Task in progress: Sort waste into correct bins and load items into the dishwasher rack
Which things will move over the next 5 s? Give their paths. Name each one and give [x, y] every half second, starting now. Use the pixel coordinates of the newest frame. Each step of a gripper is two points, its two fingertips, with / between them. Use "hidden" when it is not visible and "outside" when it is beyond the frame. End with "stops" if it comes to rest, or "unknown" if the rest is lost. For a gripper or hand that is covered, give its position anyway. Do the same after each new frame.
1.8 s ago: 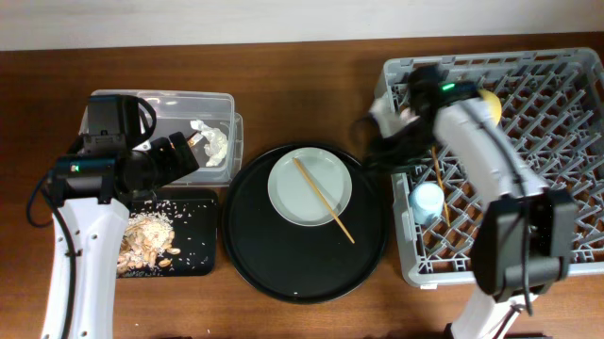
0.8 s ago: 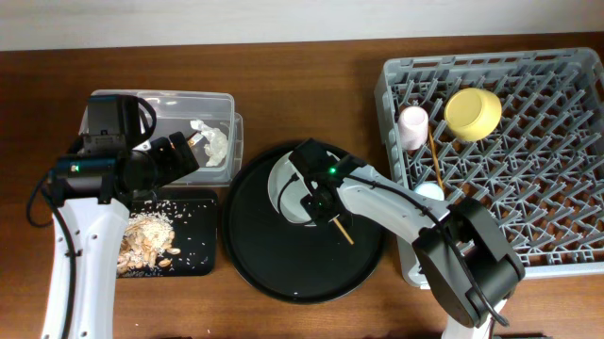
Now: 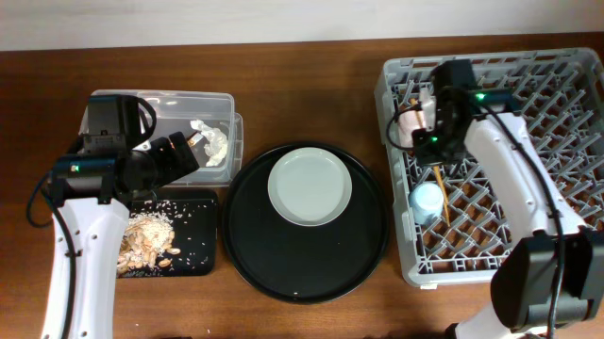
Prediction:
wooden chopstick: [429, 149] [454, 146] [438, 173] stops
small pale grey plate: [310, 186] [310, 186] [310, 186] [310, 186] [313, 187] [316, 188] [455, 166] [471, 153] [464, 160] [467, 171] [468, 177]
robot's right gripper: [430, 157]/[430, 157] [451, 152]/[452, 152] [445, 154]/[452, 153] [326, 171]/[335, 167] [266, 209]/[277, 200] [282, 213]/[282, 213] [441, 151]/[441, 151] [460, 147]/[460, 147] [464, 156]/[467, 156] [467, 153]/[487, 158] [441, 92]/[485, 94]

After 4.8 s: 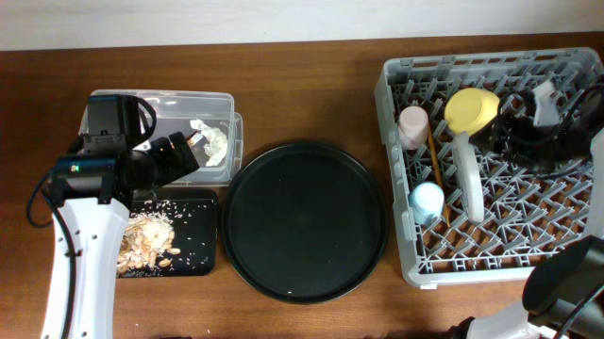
robot's left gripper: [141, 179]/[188, 156] [141, 179]/[188, 156] [141, 179]/[188, 156] [141, 179]/[188, 156] [141, 179]/[188, 156] [141, 179]/[188, 156] [141, 179]/[188, 156] [128, 179]/[179, 155] [155, 205]/[199, 197] [163, 214]/[214, 217] [146, 219]/[197, 213]
robot's right gripper: [469, 141]/[501, 156] [343, 120]/[386, 102] [370, 128]/[424, 97] [474, 246]/[549, 228] [417, 206]/[468, 196] [427, 206]/[477, 204] stops

